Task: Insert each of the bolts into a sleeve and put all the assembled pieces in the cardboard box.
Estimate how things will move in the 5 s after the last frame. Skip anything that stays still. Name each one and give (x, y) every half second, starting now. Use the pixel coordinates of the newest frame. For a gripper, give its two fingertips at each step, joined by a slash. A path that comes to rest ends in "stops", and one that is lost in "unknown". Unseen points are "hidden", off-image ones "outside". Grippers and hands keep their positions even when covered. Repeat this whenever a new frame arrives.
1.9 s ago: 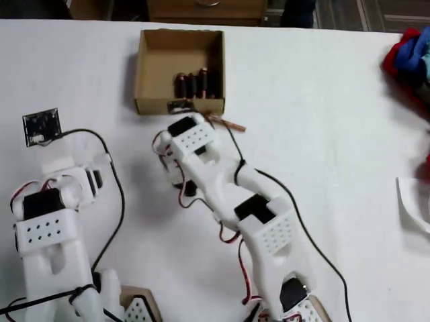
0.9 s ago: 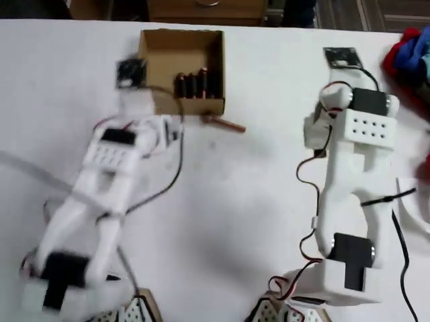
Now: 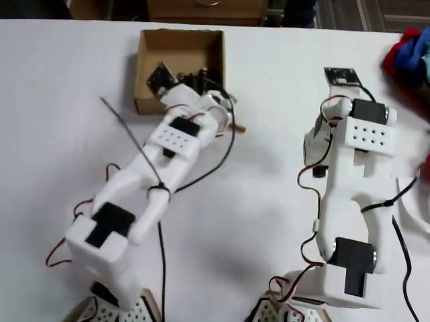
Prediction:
copper bolt: (224, 123) (224, 123) (224, 126) (237, 167) (249, 182) (254, 184) hidden hidden (233, 177) (176, 165) (149, 169)
black sleeve: (320, 168) (332, 180) (344, 179) (347, 177) (365, 189) hidden hidden hidden hidden hidden hidden
left gripper: (219, 119)/(211, 124) (225, 119)/(216, 128) (225, 123)/(219, 129) (214, 133)/(207, 135) (222, 151)/(217, 143) (250, 186)/(243, 172) (254, 211)/(242, 193) (253, 208)/(244, 195) (226, 192)/(220, 184) (157, 180)/(154, 168) (135, 182)/(130, 170)
right gripper: (315, 165)/(327, 166) (326, 176)/(338, 178) (338, 175)/(350, 177) (341, 173)/(353, 175) (360, 185)/(371, 188) (405, 216)/(413, 223) (416, 228)/(423, 236) (416, 228)/(423, 236) (416, 228)/(423, 236) (413, 225)/(421, 233) (407, 217)/(415, 225)

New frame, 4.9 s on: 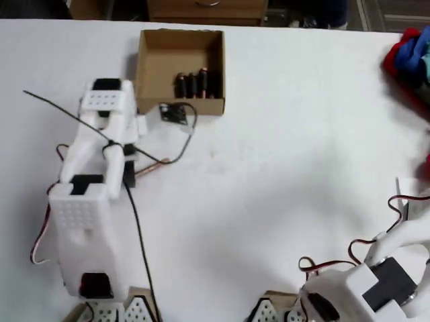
copper bolt: (149, 169) (149, 169) (149, 169) (149, 169) (149, 169) (148, 163) (145, 137) (145, 135) (146, 134) stops
left gripper: (132, 187)/(130, 172) (148, 162)/(132, 161) (155, 177)/(140, 183) (156, 167)/(141, 176) (155, 163)/(142, 174) (147, 177)/(136, 184) (142, 170)/(132, 177) (146, 149)/(133, 158) (149, 128)/(134, 139) (149, 134)/(135, 142) (134, 130)/(124, 139)

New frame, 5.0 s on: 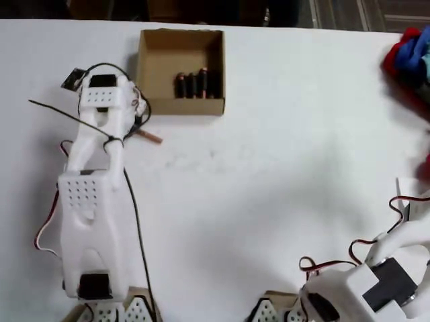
copper bolt: (142, 134) (134, 154) (146, 173) (147, 175) (151, 178) (160, 178) (143, 139) (139, 137) (138, 132) (149, 134) (168, 141)
black sleeve: hidden hidden hidden hidden hidden hidden hidden (207, 167) (197, 174) stops
left gripper: (134, 130)/(124, 139) (129, 148)/(120, 148) (148, 167)/(136, 165) (149, 171)/(140, 170) (153, 176)/(146, 174) (164, 176)/(157, 174) (148, 143)/(138, 144) (146, 136)/(133, 138) (148, 128)/(133, 132) (159, 129)/(145, 135) (176, 138)/(162, 142)
right gripper: (407, 217)/(415, 225) (407, 217)/(415, 225) (402, 212)/(411, 219) (382, 198)/(392, 204) (341, 184)/(352, 187) (282, 188)/(294, 187) (236, 184)/(248, 181) (206, 170)/(220, 164) (189, 174)/(202, 166) (185, 177)/(198, 167) (188, 178)/(200, 168)

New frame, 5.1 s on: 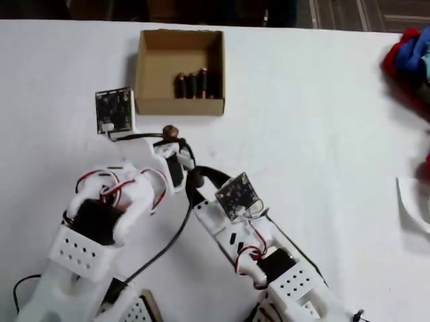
copper bolt: (171, 142) (173, 144) (175, 148) (187, 151) (197, 125) (208, 99) (211, 78) (185, 74) (175, 60) hidden hidden
black sleeve: (196, 177) (196, 178) (194, 176) (190, 162) (199, 134) (209, 107) (211, 84) (187, 80) hidden hidden hidden
left gripper: (179, 140)/(166, 143) (181, 141)/(167, 144) (182, 145)/(169, 149) (187, 156)/(172, 158) (166, 155)/(139, 159) (145, 155)/(106, 160) (126, 160)/(75, 166) (114, 182)/(58, 191) (121, 197)/(64, 203) (120, 195)/(64, 202) (120, 193)/(64, 201)
right gripper: (188, 178)/(200, 168) (189, 178)/(201, 168) (187, 177)/(200, 167) (185, 165)/(197, 156) (194, 136)/(207, 128) (203, 108)/(216, 101) (204, 84)/(218, 79) (179, 76)/(191, 73) (170, 64)/(183, 60) (168, 71)/(182, 68) (167, 78)/(182, 75)

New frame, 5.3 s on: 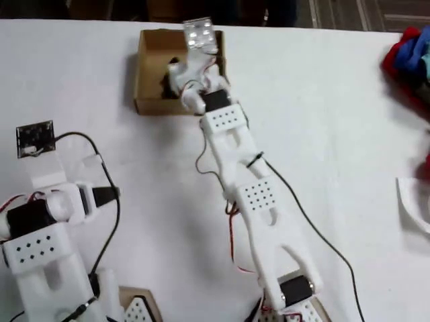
left gripper: (120, 192)/(64, 201) (113, 182)/(57, 193) (118, 207)/(47, 216) (124, 207)/(75, 211) (150, 222)/(101, 228) (173, 226)/(122, 228) (150, 232)/(126, 232) (136, 236)/(128, 235) stops
right gripper: (166, 82)/(182, 79) (230, 62)/(247, 61) (316, 67)/(332, 68) (317, 187)/(332, 189) (296, 237)/(308, 238) (298, 246)/(308, 248) stops

